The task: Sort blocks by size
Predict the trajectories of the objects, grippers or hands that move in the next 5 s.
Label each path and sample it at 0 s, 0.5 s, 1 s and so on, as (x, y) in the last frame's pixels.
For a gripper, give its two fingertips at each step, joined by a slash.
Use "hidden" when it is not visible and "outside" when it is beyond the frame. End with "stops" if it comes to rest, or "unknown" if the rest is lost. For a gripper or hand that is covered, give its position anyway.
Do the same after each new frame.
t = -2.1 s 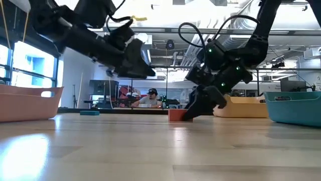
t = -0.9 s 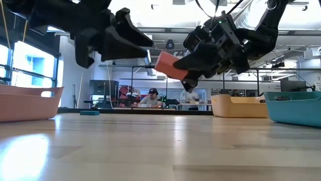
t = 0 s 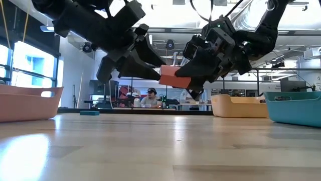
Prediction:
salmon-orange block: (176, 77) (173, 68) (171, 60) (170, 57) (160, 57) (104, 59) (36, 69) (26, 86) hidden hidden hidden
robot's left gripper: (167, 65)/(162, 76) (163, 64)/(160, 75) (170, 57)/(169, 65) (174, 48)/(173, 55) (174, 46)/(174, 50) (115, 55)/(114, 59) (33, 60)/(35, 62) (34, 87)/(39, 88) (31, 72)/(44, 69) outside outside
robot's right gripper: (174, 74)/(171, 82) (173, 78)/(171, 85) (173, 58)/(168, 67) (171, 56)/(167, 65) (177, 66)/(171, 78) (174, 88)/(173, 96) (173, 85)/(171, 92) (173, 84)/(171, 92) (173, 83)/(171, 92) (176, 20)/(165, 37) outside/(173, 6)

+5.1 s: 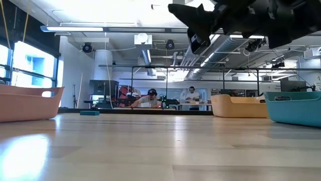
red block: hidden hidden hidden (20, 135) (20, 135) (49, 131) (98, 124) (103, 123) (111, 123) (144, 122) (163, 121)
robot's left gripper: outside outside outside (65, 80)/(64, 70) (104, 74)/(105, 65) (49, 108)/(41, 103) (128, 89)/(129, 90) (125, 70)/(125, 70) (90, 99)/(90, 100) (165, 93)/(166, 94) (135, 65)/(136, 66)
robot's right gripper: outside/(171, 6) outside/(169, 7) outside/(168, 8) outside/(168, 18) (192, 9)/(188, 21) (191, 22)/(188, 31) (187, 40)/(185, 47) (188, 51)/(186, 56) (185, 44)/(184, 50) (185, 53)/(183, 56) (166, 91)/(157, 89)

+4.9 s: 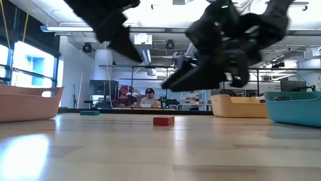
red block: (164, 121) (159, 121) (154, 121) (167, 123) (173, 123) (175, 122) (208, 100) (285, 72) (306, 82) hidden hidden
robot's left gripper: (144, 61)/(144, 61) (125, 80)/(125, 81) (125, 82)/(126, 82) (123, 82)/(123, 82) (123, 82)/(123, 82) (123, 82)/(124, 82) (123, 81)/(123, 82) (128, 72)/(128, 72) (131, 68)/(132, 68) (137, 56)/(137, 56) (149, 42)/(150, 42)
robot's right gripper: (173, 91)/(164, 88) (168, 114)/(155, 112) (172, 127)/(159, 126) (162, 97)/(146, 99) (176, 111)/(150, 112) (181, 132)/(159, 132) (182, 117)/(177, 115) (264, 75)/(267, 77) (296, 86)/(301, 84) (273, 82)/(282, 79) (223, 49)/(225, 55)

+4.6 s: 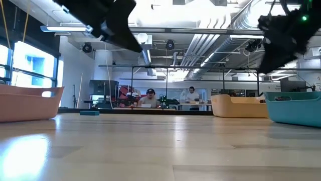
small tan block: hidden hidden hidden hidden hidden hidden hidden hidden (94, 111) (129, 72) (173, 23)
robot's left gripper: (141, 51)/(141, 51) (151, 44)/(151, 44) (161, 42)/(161, 42) (141, 49)/(141, 50) outside outside outside outside (56, 124)/(58, 126) (199, 60)/(203, 55) (181, 25)/(181, 17)
robot's right gripper: (260, 76)/(268, 75) (219, 52)/(220, 59) (207, 61)/(207, 67) (209, 66)/(208, 70) (206, 64)/(205, 65) (198, 60)/(195, 59) (193, 61)/(191, 62) (193, 61)/(192, 63) (199, 46)/(193, 48) (218, 27)/(203, 15) (216, 18)/outside

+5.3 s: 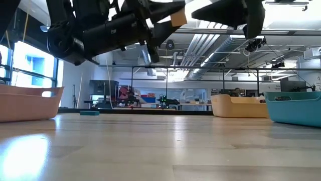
small tan block: (178, 18) (179, 12) (180, 11) (214, 35) (238, 77) (245, 97) hidden hidden hidden hidden hidden
robot's left gripper: (186, 19)/(185, 10) (190, 13)/(188, 2) (190, 13)/outside (179, 23)/(174, 4) (161, 33)/(159, 18) (161, 37)/(160, 22) (161, 34)/(160, 19) (160, 36)/(160, 21) (160, 33)/(159, 18) stops
robot's right gripper: (192, 12)/outside (183, 13)/outside (180, 11)/(179, 4) (210, 34)/(208, 31) (235, 76)/(239, 76) (241, 102)/(246, 101) (241, 99)/(246, 97) (237, 51)/(238, 54) outside outside outside

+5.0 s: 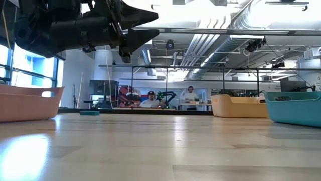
light green block: hidden hidden hidden (292, 124) (197, 142) (197, 142) (214, 121) (231, 100) (279, 75) (307, 92) hidden
robot's left gripper: (160, 32)/(159, 18) (160, 32)/(159, 18) (160, 36)/(160, 22) (159, 38)/(160, 25) (159, 37)/(160, 23) (170, 22)/(175, 9) (160, 19)/(166, 6) (156, 24)/(163, 15) (155, 24)/(162, 16) (158, 21)/(163, 11) (158, 24)/(163, 15)
robot's right gripper: outside (279, 128)/(278, 128) outside outside (272, 94)/(271, 94) (254, 115)/(218, 111) (235, 160)/(195, 147) (210, 155)/(196, 151) (277, 72)/(280, 73) (313, 86)/outside (305, 87)/(319, 79)

